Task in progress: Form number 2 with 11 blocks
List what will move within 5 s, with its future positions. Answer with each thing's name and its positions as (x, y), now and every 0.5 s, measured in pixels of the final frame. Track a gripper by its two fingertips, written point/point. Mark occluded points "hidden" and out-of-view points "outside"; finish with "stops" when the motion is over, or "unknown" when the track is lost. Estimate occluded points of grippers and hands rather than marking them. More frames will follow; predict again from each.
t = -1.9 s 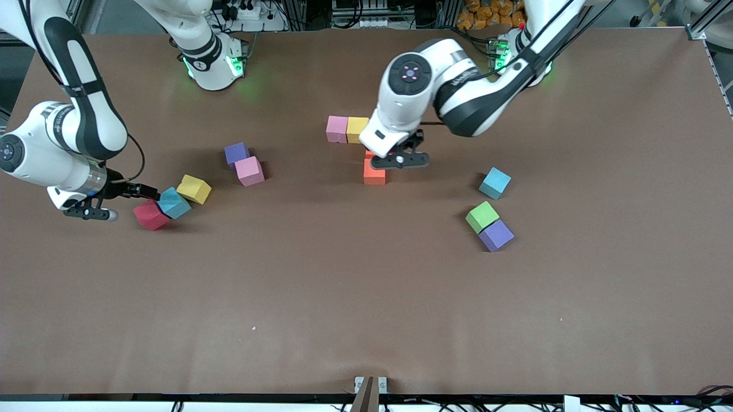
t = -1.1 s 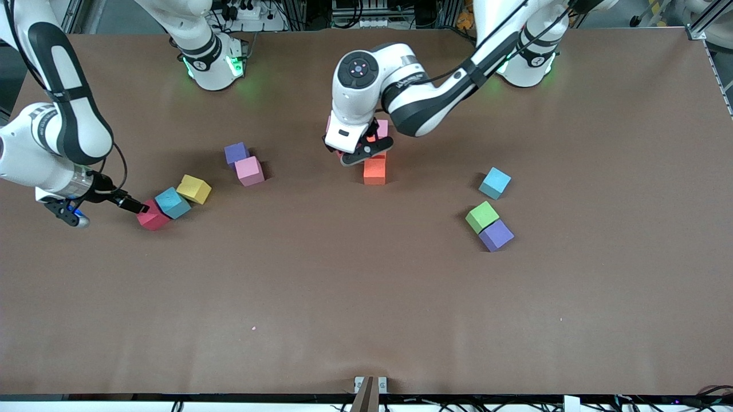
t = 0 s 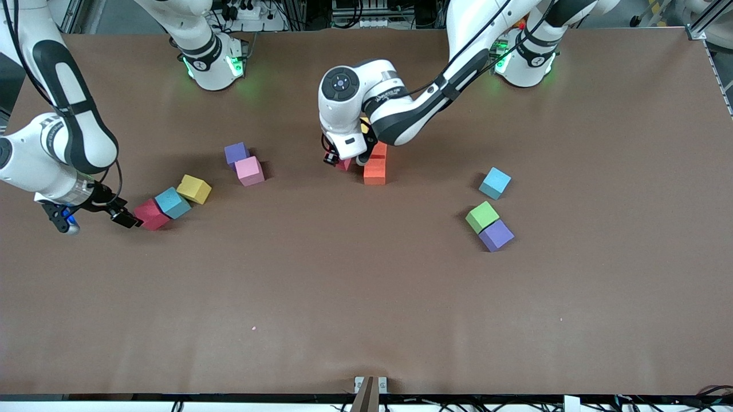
red block: (151, 215) (151, 215) (152, 214) (153, 214) (152, 213) (143, 216) (150, 219) (164, 221) (170, 216) (190, 211) (210, 207)
robot's left gripper: (334, 161)/(341, 145) (338, 168)/(341, 151) (337, 171)/(340, 155) (339, 175)/(341, 158) (342, 176)/(343, 160) (345, 176)/(346, 160) (348, 177)/(349, 161) stops
robot's right gripper: (125, 205)/(140, 223) (139, 201)/(153, 221) (145, 201)/(159, 220) (145, 203)/(160, 222) (144, 205)/(159, 224) (138, 213)/(149, 225) (139, 219)/(151, 230) (154, 219)/(168, 229) (163, 214)/(180, 220) (178, 212)/(196, 216) (203, 209)/(222, 211)

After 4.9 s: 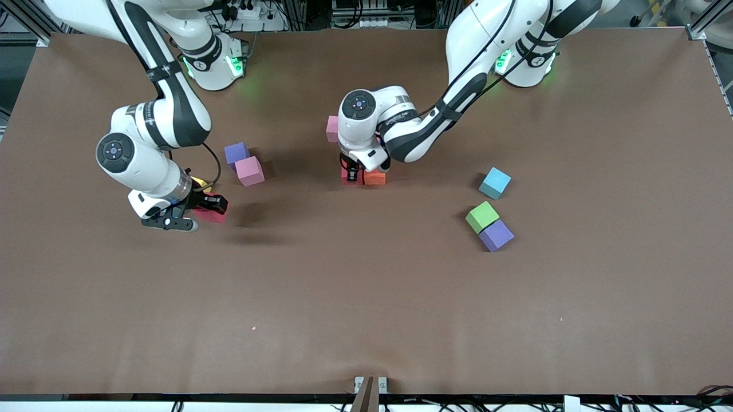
red block: (210, 207) (212, 205) (216, 202) (227, 198) (239, 195) (261, 193) (288, 193) (311, 186) (324, 178) (327, 174) (330, 173)
robot's left gripper: (351, 179)/(352, 163) (352, 179)/(353, 163) (353, 183)/(356, 157) (349, 180)/(352, 154) (354, 181)/(359, 154) (374, 201)/(383, 173) (407, 220)/(420, 191) (448, 227)/(469, 200) (475, 229)/(504, 207) (493, 228)/(526, 213) (498, 235)/(529, 220)
robot's right gripper: (203, 209)/(222, 211) (205, 205)/(224, 206) (205, 204)/(224, 205) (229, 198)/(249, 195) (235, 199)/(253, 188) (242, 203)/(256, 189) (281, 200)/(290, 183) (307, 194)/(313, 177) (323, 185)/(327, 168) (328, 183)/(331, 167) (331, 182)/(333, 165)

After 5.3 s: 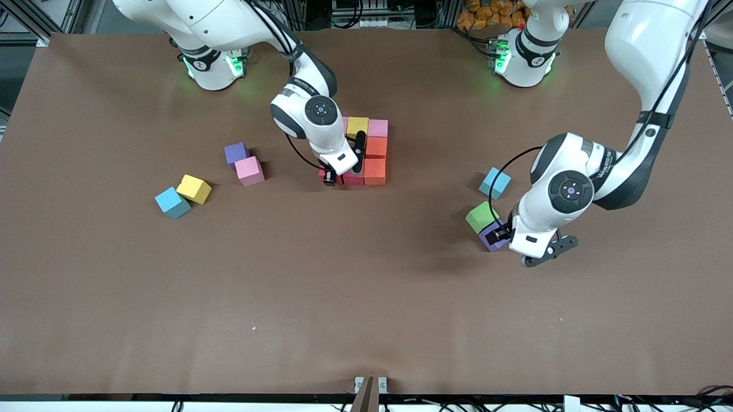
purple block: (496, 236) (496, 236) (496, 236) (496, 236) (495, 237) (495, 237) (495, 237) (497, 239) (498, 243) (470, 231) hidden
robot's left gripper: (495, 240)/(525, 225) (493, 244)/(521, 229) (489, 244)/(516, 229) (487, 244)/(513, 228) (483, 243)/(508, 228) (484, 243)/(507, 229) (484, 241)/(505, 229) (486, 241)/(502, 232) (492, 248)/(508, 238) (452, 231)/(469, 220) (405, 204)/(419, 191)
robot's right gripper: (332, 181)/(334, 165) (332, 181)/(335, 165) (333, 181)/(335, 165) (335, 182)/(337, 165) (335, 185)/(338, 160) (336, 185)/(339, 159) (334, 180)/(337, 154) (291, 187)/(301, 159) (223, 195)/(243, 170) (166, 210)/(178, 181) (149, 209)/(152, 179)

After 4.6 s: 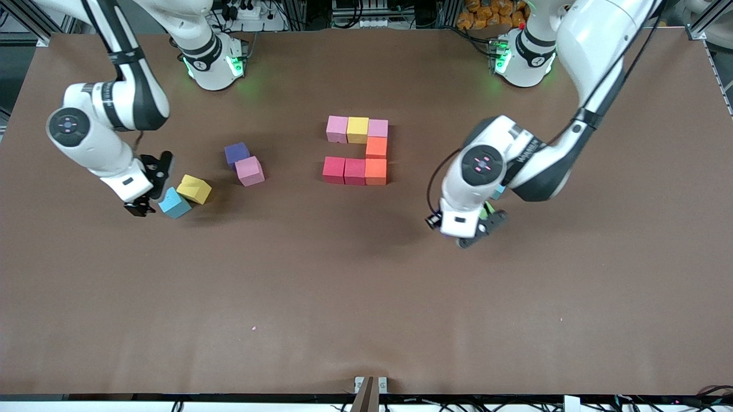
purple block: hidden hidden (379, 176) (368, 180) (361, 188) (349, 195) (340, 197) (336, 197) stops
teal block: (173, 203) (173, 203) (173, 203) (173, 203) (173, 203) (174, 203) (175, 203) (175, 203) (173, 203) (165, 205) (156, 207)
robot's left gripper: (439, 225)/(455, 214) (393, 195)/(406, 181) (367, 175)/(378, 161) (353, 179)/(371, 171) (351, 184)/(370, 183) (336, 189)/(355, 190) (328, 195)/(347, 196) (324, 195)/(342, 196) (326, 197)/(344, 198) (324, 196)/(342, 196) (322, 191)/(339, 192)
robot's right gripper: (153, 211)/(163, 181) (152, 209)/(153, 180) (157, 210)/(156, 181) (168, 214)/(160, 187) (174, 214)/(163, 188) (174, 214)/(162, 190) (173, 214)/(161, 191) (178, 213)/(166, 191) (178, 210)/(170, 196) (170, 215)/(162, 200) (154, 215)/(148, 199)

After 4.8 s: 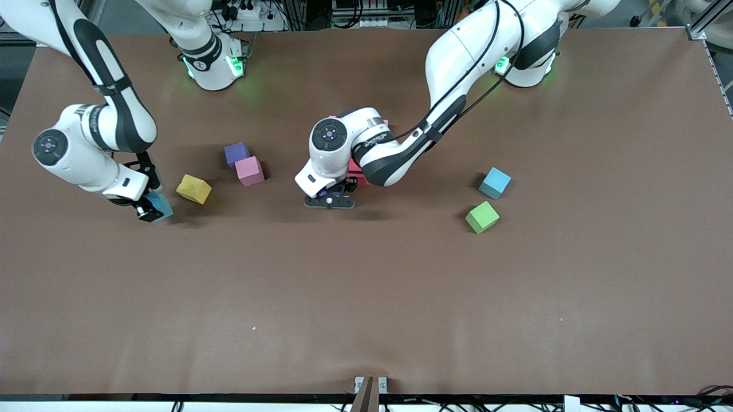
teal block: (156, 207) (156, 208) (156, 209) (156, 209) (168, 209) (175, 209) (204, 212) (252, 214) (300, 216) (318, 225) (327, 224)
robot's left gripper: (322, 192)/(339, 192) (323, 192)/(341, 193) (325, 193)/(342, 193) (325, 191)/(342, 192) (320, 190)/(345, 191) (312, 188)/(342, 190) (323, 201)/(357, 201) (393, 224)/(429, 215) (465, 220)/(500, 207) (484, 209)/(516, 196) (481, 205)/(512, 196)
robot's right gripper: (159, 215)/(153, 200) (149, 216)/(146, 200) (144, 222)/(148, 204) (150, 219)/(158, 202) (163, 217)/(173, 200) (166, 216)/(177, 199) (195, 217)/(209, 202) (235, 208)/(254, 200) (292, 213)/(311, 213) (310, 224)/(328, 227) (323, 218)/(340, 221)

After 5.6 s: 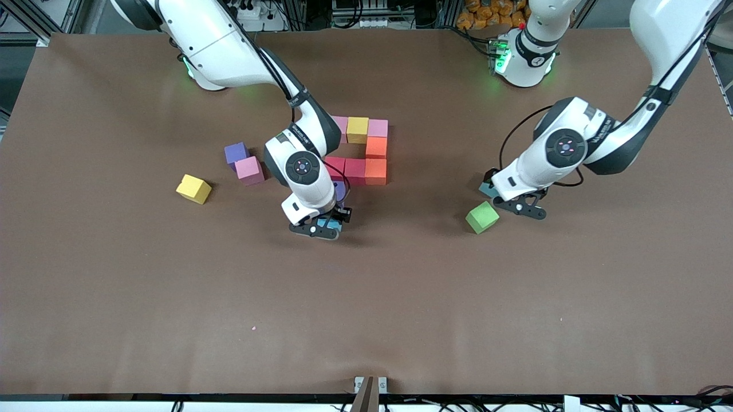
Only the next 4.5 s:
robot's left gripper: (492, 186)/(523, 195) (483, 176)/(511, 189) (483, 175)/(511, 190) (489, 176)/(515, 191) (489, 178)/(515, 193) (488, 178)/(514, 193) (487, 175)/(514, 190) (485, 172)/(511, 187) (489, 173)/(515, 188) (486, 174)/(509, 187)

